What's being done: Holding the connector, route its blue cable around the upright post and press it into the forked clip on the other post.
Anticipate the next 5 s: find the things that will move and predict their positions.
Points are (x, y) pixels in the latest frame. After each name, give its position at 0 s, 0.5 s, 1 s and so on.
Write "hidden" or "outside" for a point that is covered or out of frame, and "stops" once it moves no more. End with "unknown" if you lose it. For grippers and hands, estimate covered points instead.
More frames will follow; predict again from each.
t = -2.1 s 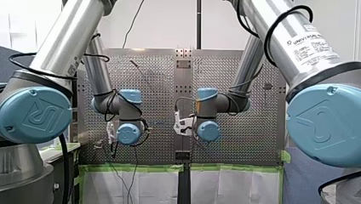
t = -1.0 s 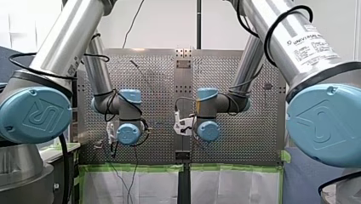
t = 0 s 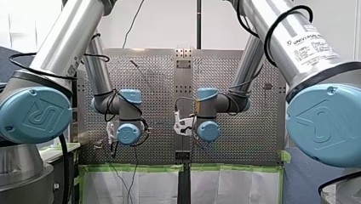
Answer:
robot's right gripper: (194, 120) (193, 120) (194, 120) (194, 120) (194, 120) (194, 120) (194, 120) (195, 126) (195, 134) (195, 134) (200, 129)

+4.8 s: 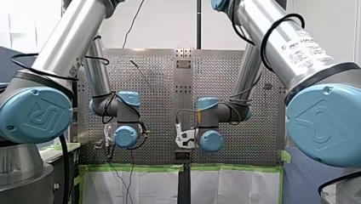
blue cable with connector: (135, 157) (137, 148) (138, 138) (136, 126) (131, 115) (126, 109) (122, 104) (117, 99) (116, 98) (115, 100) (118, 104)
robot's left gripper: (140, 128) (143, 115) (144, 96) (135, 86) (129, 73) (123, 52) (119, 46) (117, 47) (116, 50) (117, 60) (122, 69)
robot's right gripper: (196, 134) (203, 122) (198, 105) (191, 77) (180, 63) (175, 58) (174, 49) (172, 52) (173, 45) (172, 45) (173, 62)

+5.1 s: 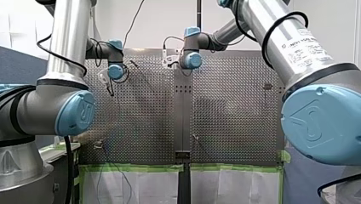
blue cable with connector: (118, 105) (122, 107) (123, 109) (125, 110) (127, 111) (132, 112) (138, 113) (143, 114) (144, 115) (146, 116) (148, 117)
robot's left gripper: (122, 69) (125, 73) (126, 76) (127, 78) (127, 78) (128, 78) (128, 78) (128, 78) (128, 78) (128, 79) (131, 80)
robot's right gripper: (173, 64) (179, 74) (188, 82) (199, 90) (214, 98) (223, 116) (230, 137) (238, 158) (240, 174) (238, 174) (236, 164)

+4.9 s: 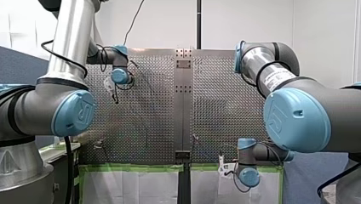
robot's left gripper: (129, 79) (138, 82) (136, 80) (126, 77) (122, 57) (119, 36) (124, 39) (125, 48) (127, 52) stops

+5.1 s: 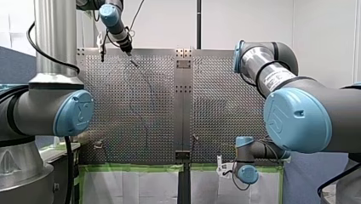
robot's left gripper: (128, 51) (127, 51) (123, 52) (123, 52) (135, 49) (143, 58) (151, 78) (148, 79) (149, 81) (146, 77) (147, 78)

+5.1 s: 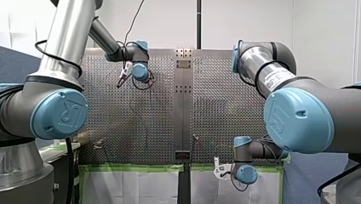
robot's left gripper: (147, 78) (146, 86) (147, 96) (147, 98) (147, 101) (148, 110) (149, 120) (153, 130) (157, 141) (164, 143) (171, 146)

